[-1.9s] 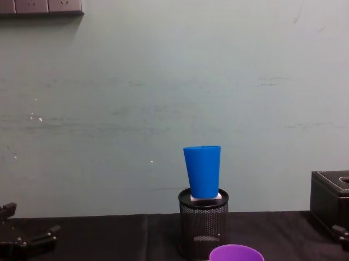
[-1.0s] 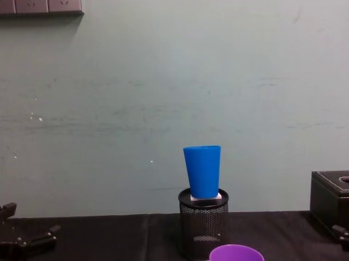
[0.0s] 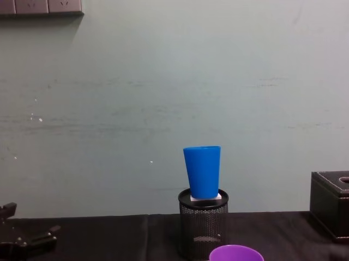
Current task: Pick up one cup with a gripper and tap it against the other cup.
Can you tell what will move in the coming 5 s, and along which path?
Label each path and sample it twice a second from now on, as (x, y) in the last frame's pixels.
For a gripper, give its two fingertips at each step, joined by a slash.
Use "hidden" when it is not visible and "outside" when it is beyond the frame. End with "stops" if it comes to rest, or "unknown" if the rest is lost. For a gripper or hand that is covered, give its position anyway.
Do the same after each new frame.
purple cup: (236, 260) (236, 260) (236, 260) (236, 260) (236, 260) (236, 260) (236, 231) (236, 196) stops
right gripper: (292, 260)/(333, 250) (261, 260)/(302, 250) (230, 260)/(270, 250) (214, 260)/(251, 252) (209, 260)/(243, 253) (208, 260)/(242, 248) (208, 223)/(243, 206) (207, 182)/(244, 164) stops

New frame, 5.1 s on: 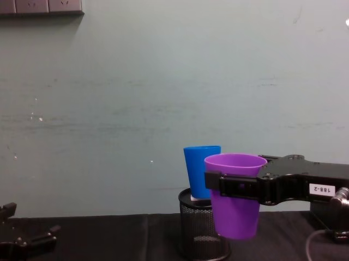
purple cup: (236, 195) (236, 195) (236, 195) (236, 195) (236, 194) (239, 191) (230, 178) (221, 170) (212, 162) (205, 156) (204, 156)
right gripper: (207, 180)/(244, 163) (207, 180)/(244, 163) (207, 180)/(244, 163) (207, 180)/(244, 163) (207, 179)/(245, 162) (210, 177)/(248, 161) (204, 164)/(238, 151) (196, 156)/(229, 145) (188, 148)/(219, 139) (182, 142)/(211, 134) (181, 142)/(211, 135)

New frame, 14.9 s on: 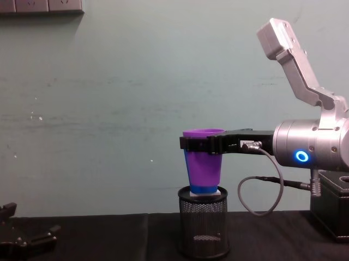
purple cup: (204, 157) (203, 153) (214, 164) (232, 226) (235, 258) (235, 260) stops
right gripper: (181, 143)/(210, 135) (179, 138)/(209, 130) (188, 147)/(221, 136) (203, 213)/(239, 194) (207, 250)/(243, 229) (208, 259)/(243, 242) (207, 260)/(243, 247) (204, 260)/(244, 245) (204, 223)/(246, 198) (250, 217)/(294, 200) (295, 212)/(342, 202)

